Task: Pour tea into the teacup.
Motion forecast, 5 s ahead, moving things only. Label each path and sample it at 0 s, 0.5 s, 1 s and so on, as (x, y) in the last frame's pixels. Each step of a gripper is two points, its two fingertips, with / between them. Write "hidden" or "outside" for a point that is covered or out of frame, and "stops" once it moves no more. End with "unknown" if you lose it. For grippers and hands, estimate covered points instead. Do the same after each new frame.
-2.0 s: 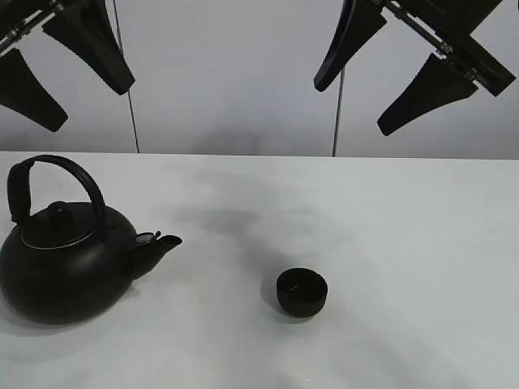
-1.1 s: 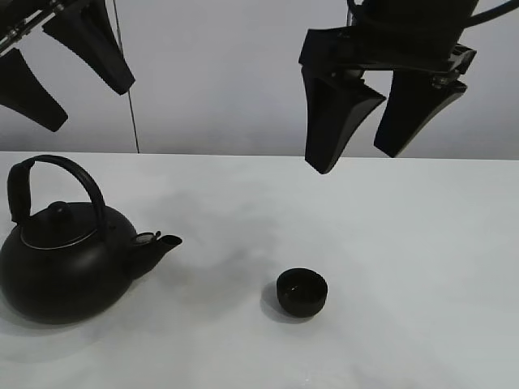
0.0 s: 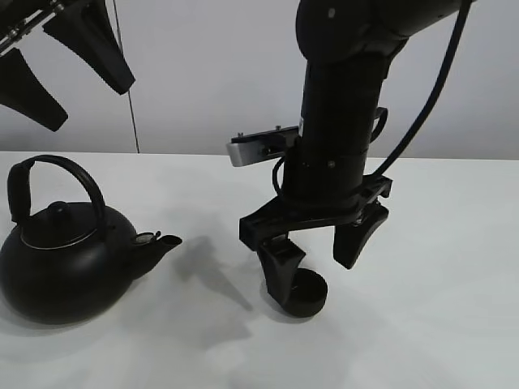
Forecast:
small black teacup: (302, 293) (302, 293) (302, 293) (285, 245) (255, 238) (234, 273) (225, 274) (221, 274) stops
right gripper: (278, 299)/(344, 264) (282, 306)/(346, 268) (285, 311)/(331, 289) (264, 260)/(313, 245) (230, 251)/(284, 241) (209, 289)/(263, 278) (202, 289)/(254, 279) (197, 290)/(250, 280) (194, 280)/(251, 270) (225, 233)/(281, 225) (317, 162)/(370, 152)

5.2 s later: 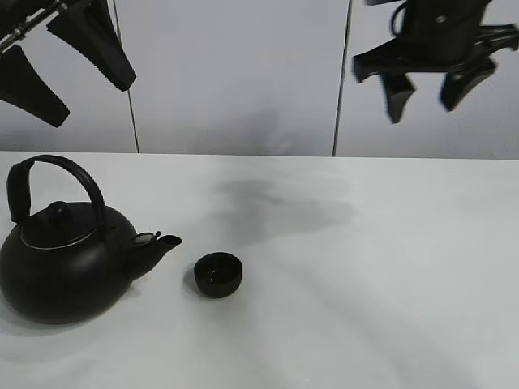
left gripper: (62, 120)/(130, 84) (62, 120)/(130, 84) (62, 120)/(130, 84) (62, 120)/(130, 84) (62, 120)/(130, 84) (62, 120)/(130, 84) (62, 120)/(130, 84) (43, 92)/(112, 64) (10, 45)/(81, 31) outside outside

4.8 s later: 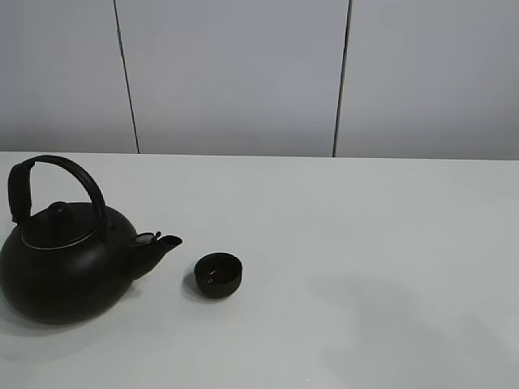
black teapot: (74, 252) (74, 252) (74, 252) (74, 252) (74, 252) (73, 253) (79, 241) (99, 203) (119, 166) (123, 190) (127, 206)
left gripper: outside outside (19, 200)/(2, 185) (42, 204)/(25, 185) (39, 213)/(33, 188) (32, 222)/(39, 191) (34, 213)/(48, 180) (54, 163)/(68, 141) (75, 113)/(88, 101) (88, 143)/(96, 127) (97, 167)/(105, 144)

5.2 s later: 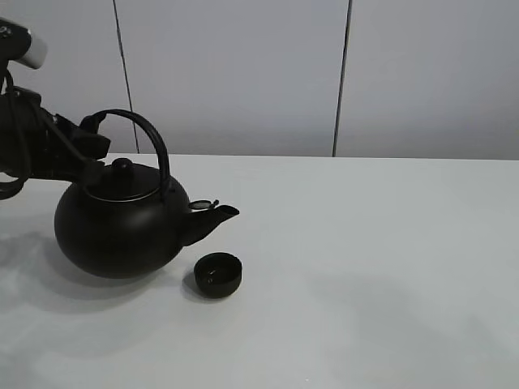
black teapot: (128, 210) (111, 206) (104, 212) (98, 217) (95, 220) (92, 223) (98, 217) (79, 222) (61, 227) (52, 232) (55, 237)
left gripper: (100, 173)/(108, 148) (84, 171)/(91, 145) (77, 181)/(89, 150) (70, 190)/(87, 153) (69, 193)/(86, 155) (68, 196)/(83, 158) (74, 182)/(83, 156) (46, 186)/(56, 162) (18, 189)/(30, 168) (5, 194)/(17, 174) (11, 202)/(21, 180)

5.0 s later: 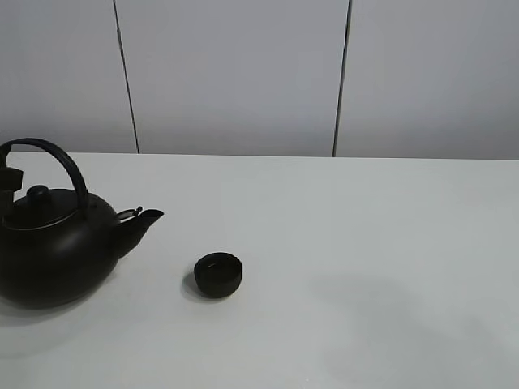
black teapot: (55, 237) (55, 240) (56, 244) (57, 247) (58, 251) stops
left gripper: (11, 202)/(21, 180) (11, 204)/(22, 182) (11, 208)/(23, 185) (12, 212)/(25, 188) (12, 216)/(26, 191) (12, 217)/(25, 192) (12, 218)/(25, 193) (8, 219)/(18, 200) outside outside outside

